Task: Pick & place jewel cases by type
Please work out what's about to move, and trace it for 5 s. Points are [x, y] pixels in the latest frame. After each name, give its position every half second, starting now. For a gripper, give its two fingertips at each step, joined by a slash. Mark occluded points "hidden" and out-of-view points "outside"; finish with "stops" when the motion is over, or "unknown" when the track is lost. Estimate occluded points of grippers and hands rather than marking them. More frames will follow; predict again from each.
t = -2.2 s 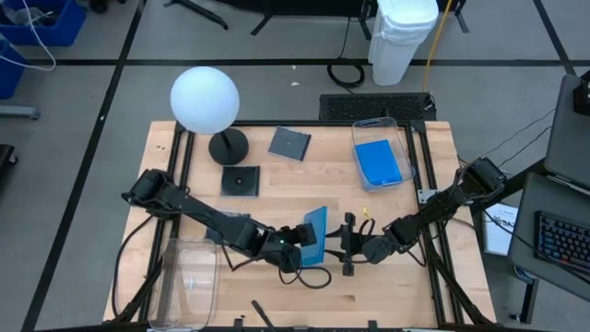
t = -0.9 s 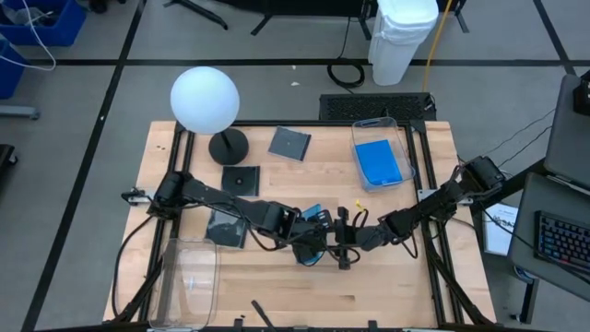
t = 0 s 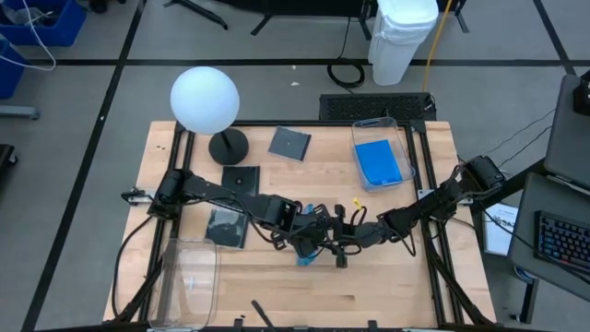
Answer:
blue jewel case: [306, 234] [306, 235] [309, 235] [324, 216] [358, 169] [384, 129] [379, 122] [381, 135] [380, 141] [378, 144] [372, 151]
robot's left gripper: [316, 227]/[307, 232] [310, 226]/[300, 232] [304, 227]/[302, 228] [313, 226]/[312, 228] [351, 205]/[350, 208] [365, 120]/[365, 122] [367, 125]/[368, 125] [370, 140]/[371, 140] [370, 144]/[371, 143] stops
robot's right gripper: [313, 243]/[313, 231] [314, 246]/[314, 234] [316, 246]/[317, 234] [343, 236]/[345, 225] [357, 231]/[358, 222] [359, 232]/[359, 221] [359, 231]/[359, 220] [358, 232]/[358, 221] [363, 244]/[361, 232] stops

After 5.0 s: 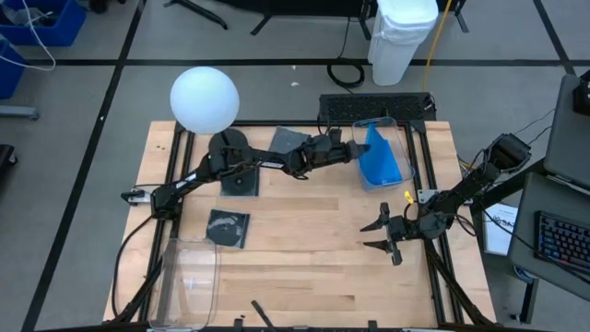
robot's left gripper: [367, 147]/[371, 145] [374, 145]/[379, 145] [380, 166]/[375, 172] [350, 187]/[342, 199] [301, 194]/[300, 211] [263, 195]/[263, 210] [244, 192]/[243, 206] stops
robot's right gripper: [363, 243]/[361, 231] [362, 241]/[360, 230] [365, 245]/[362, 233] [366, 246]/[363, 234] [367, 244]/[364, 232] [365, 239]/[363, 227] [356, 218]/[356, 207] [307, 178]/[309, 167] [289, 154]/[293, 146] [293, 139]/[294, 138] [299, 152]/[299, 152]

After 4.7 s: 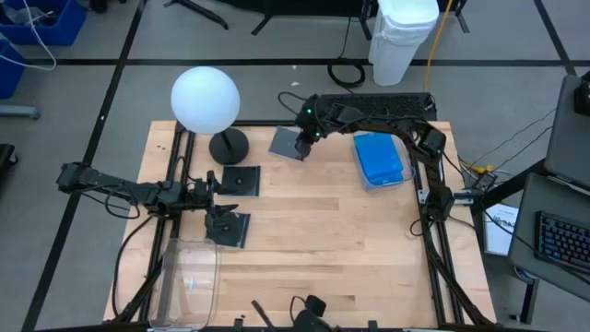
black jewel case: [241, 181] [241, 181] [241, 181] [241, 181] [241, 181] [241, 184] [247, 197] [265, 215] [289, 234] [312, 243] [327, 242]
robot's right gripper: [296, 140]/[296, 140] [295, 159]/[295, 159] [268, 170]/[268, 170] [261, 177]/[261, 177] [249, 195]/[249, 195] [258, 188]/[258, 188] [269, 218]/[269, 218] [291, 238]/[291, 238] [318, 253]/[318, 253] [336, 264]/[336, 264] [343, 255]/[343, 255]

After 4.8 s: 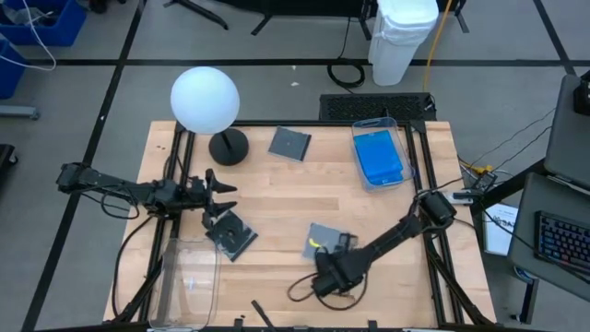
black jewel case: [325, 243] [328, 240] [329, 240] [329, 240] [329, 240] [328, 240] [322, 237] [319, 234] stops
robot's left gripper: [239, 190]/[238, 204] [237, 186]/[236, 200] [240, 192]/[239, 205] [248, 199]/[248, 210] [278, 218]/[277, 232] [297, 227]/[294, 241] [300, 227]/[297, 241] [299, 228]/[297, 241] [296, 228]/[293, 242] stops
robot's right gripper: [345, 261]/[345, 261] [332, 258]/[332, 258] [339, 246]/[339, 246] [353, 243]/[353, 243] [359, 248]/[360, 244] [354, 256]/[355, 245] [345, 250]/[346, 239] [335, 238]/[339, 228] [330, 238]/[333, 227] [335, 243]/[337, 233] [336, 246]/[338, 236]

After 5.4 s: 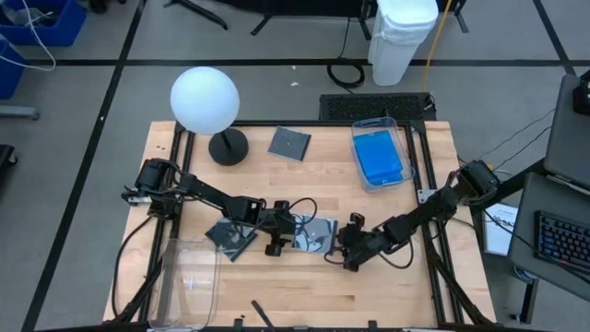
black jewel case: [314, 234] [312, 234] [309, 233] [307, 231] [306, 226] [306, 225] [306, 224] [306, 224] [306, 226] [304, 230] [302, 234]
robot's right gripper: [342, 242]/[344, 231] [331, 240]/[334, 226] [325, 240]/[327, 226] [320, 239]/[322, 224] [316, 227]/[319, 212] [313, 228]/[315, 213] [313, 222]/[315, 209] [312, 222]/[313, 209] [313, 224]/[312, 213] [317, 226]/[316, 222] [320, 235]/[320, 234]

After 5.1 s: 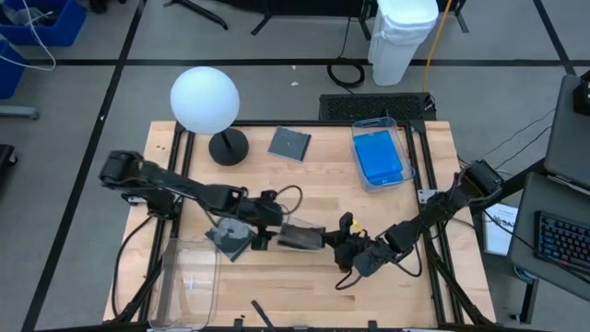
black jewel case: [301, 235] [299, 252] [267, 273] [215, 291] [204, 281] [196, 273] [199, 276] [195, 283] stops
black jewel case: [231, 236] [231, 236] [231, 236] [231, 236] [231, 236] [232, 236] [233, 234] [233, 234] [237, 233] [257, 229] [278, 226]
robot's left gripper: [284, 218]/[282, 233] [270, 189]/[270, 206] [257, 178]/[257, 196] [256, 180]/[256, 197] [253, 178]/[253, 196] [252, 175]/[253, 193] [252, 174]/[253, 191] [246, 179]/[247, 195] [241, 184]/[244, 199] [246, 190]/[249, 204] [254, 199]/[253, 213]
robot's right gripper: [321, 236]/[321, 235] [318, 246]/[318, 244] [285, 260]/[284, 258] [233, 274]/[233, 273] [213, 262]/[213, 261] [214, 253]/[214, 252] [215, 254]/[212, 244] [224, 263]/[220, 251] [250, 227]/[248, 218] [282, 222]/[281, 214] [304, 244]/[302, 235]

